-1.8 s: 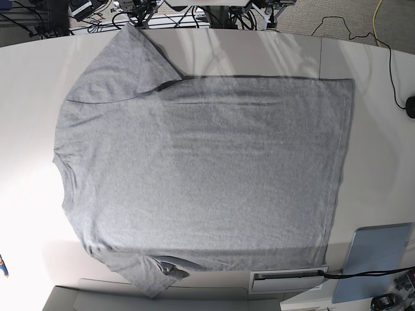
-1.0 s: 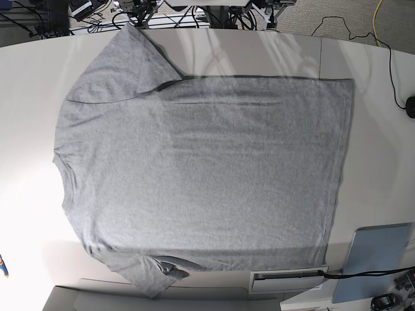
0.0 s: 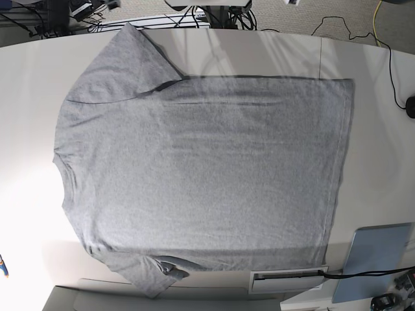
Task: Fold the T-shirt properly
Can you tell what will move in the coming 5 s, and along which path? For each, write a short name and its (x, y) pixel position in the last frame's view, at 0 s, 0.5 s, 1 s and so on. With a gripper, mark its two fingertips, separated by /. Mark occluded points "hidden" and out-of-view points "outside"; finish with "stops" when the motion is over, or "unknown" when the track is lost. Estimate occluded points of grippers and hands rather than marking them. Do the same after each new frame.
robot's left gripper: outside (327, 3)/outside (360, 73)/(347, 60) (351, 90)/(340, 75) (353, 107)/(344, 92) (346, 101)/(339, 86) (341, 93)/(338, 87) (332, 89)/(331, 87) stops
robot's right gripper: outside outside (83, 46)/(78, 53) (87, 49)/(74, 66) (85, 54)/(72, 71) (85, 54)/(72, 71) (85, 56)/(72, 73) (82, 52)/(74, 70) (85, 54)/(80, 71) (98, 70)/(94, 87) (96, 79)/(92, 92)

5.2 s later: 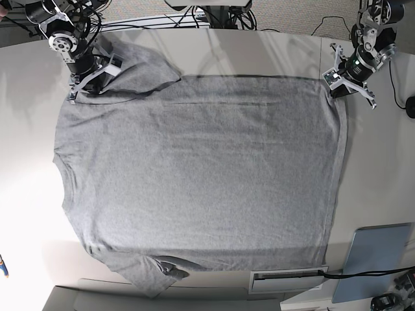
grey T-shirt: (197, 168) (196, 155) (200, 137) (200, 132) (200, 136) (200, 154) (199, 155) (199, 156) (199, 158) (199, 163) (198, 165)
robot's left gripper: (331, 90)/(330, 89) (339, 79)/(339, 78) (353, 53)/(352, 52) (355, 44)/(355, 43) (358, 71)/(357, 70) (357, 93)/(355, 92) (353, 105)/(352, 105) (344, 120)/(343, 119) (344, 123)/(343, 122) (353, 134)/(351, 133) (353, 136)/(351, 135)
robot's right gripper: (95, 82)/(94, 84) (89, 63)/(88, 64) (86, 40)/(86, 41) (89, 24)/(88, 25) (72, 69)/(71, 70) (84, 107)/(83, 108) (99, 119)/(98, 120) (92, 124)/(91, 125) (90, 124)/(90, 125) (82, 129)/(81, 130) (77, 130)/(76, 131)

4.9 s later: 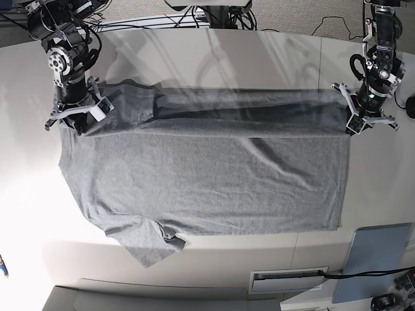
grey T-shirt: (198, 165) (198, 167) (198, 167) (198, 167) (198, 167) (198, 167) (198, 166) (197, 151) (194, 121) (194, 113) (196, 112)
robot's left gripper: (353, 136)/(352, 135) (353, 139)/(352, 139) (352, 140)/(350, 139) (359, 144)/(343, 135) (359, 140)/(342, 134) (343, 138)/(342, 138) (335, 119)/(334, 119) (335, 97)/(334, 97) (333, 63)/(332, 62) (332, 55)/(331, 54) (354, 93)/(342, 88)
robot's right gripper: (76, 130)/(75, 131) (77, 138)/(76, 139) (80, 136)/(79, 137) (79, 137)/(69, 146) (77, 127)/(65, 134) (75, 126)/(74, 126) (75, 112)/(74, 113) (73, 92)/(73, 92) (64, 58)/(63, 58) (61, 53)/(61, 53) (50, 92)/(48, 93)

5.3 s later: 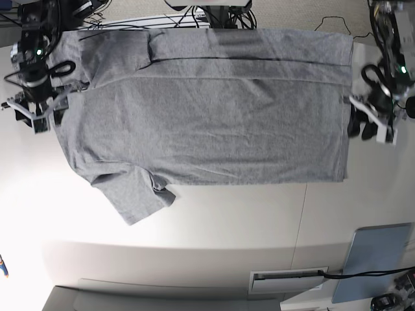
grey T-shirt: (198, 111) (198, 111) (198, 111) (198, 111) (198, 111) (198, 111) (199, 110) (200, 102) (200, 88) (199, 82) (197, 76)
robot's left gripper: (365, 137)/(352, 135) (353, 174)/(342, 174) (344, 175)/(334, 175) (332, 175)/(331, 175) (332, 175)/(330, 175) (332, 175)/(330, 175) (332, 178)/(331, 177) (337, 152)/(335, 151) (347, 122)/(345, 122) (346, 103)/(344, 103) (345, 100)/(344, 100)
robot's right gripper: (59, 118)/(41, 122) (81, 133)/(62, 137) (81, 132)/(62, 136) (79, 140)/(60, 144) (97, 178)/(81, 181) (112, 184)/(97, 186) (108, 189)/(107, 189) (93, 178)/(91, 178) (79, 128)/(78, 128) (79, 93)/(77, 93) (72, 78)/(71, 79)

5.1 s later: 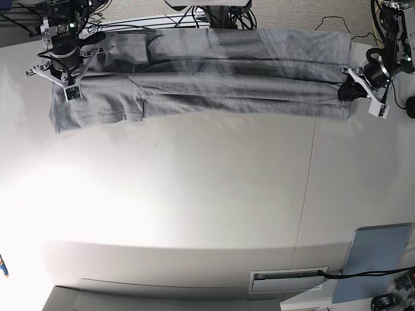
grey T-shirt: (197, 75) (197, 72) (197, 72) (198, 73) (198, 73) (205, 73) (227, 77) (204, 76) (189, 75) (185, 76) (184, 76)
robot's left gripper: (345, 100)/(344, 100) (344, 106)/(342, 106) (344, 92)/(342, 92) (363, 93)/(346, 90) (348, 82)/(339, 81) (350, 92)/(347, 92) (362, 104)/(358, 104) (296, 94)/(292, 93) (228, 92)/(224, 91) (214, 90)/(203, 85) (213, 96)/(196, 81)
robot's right gripper: (71, 79)/(70, 79) (67, 72)/(65, 72) (69, 72)/(67, 72) (74, 72)/(62, 76) (75, 78)/(62, 82) (74, 90)/(62, 94) stops

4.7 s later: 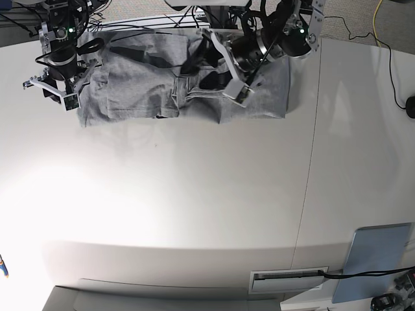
robot's left gripper: (202, 88)/(185, 76) (245, 106)/(226, 94) (240, 91)/(222, 81) (187, 77)/(176, 59) (242, 112)/(226, 98) (242, 112)/(227, 99) (246, 111)/(230, 98) (247, 111)/(231, 99) (248, 111)/(232, 98) stops
robot's right gripper: (76, 93)/(63, 97) (76, 93)/(63, 97) (76, 93)/(63, 97) (76, 93)/(63, 96) (56, 75)/(45, 76) (74, 73)/(55, 76) (105, 85)/(88, 86) (125, 80)/(110, 81) (127, 72)/(114, 73) (133, 71)/(119, 74) (128, 73)/(126, 73)

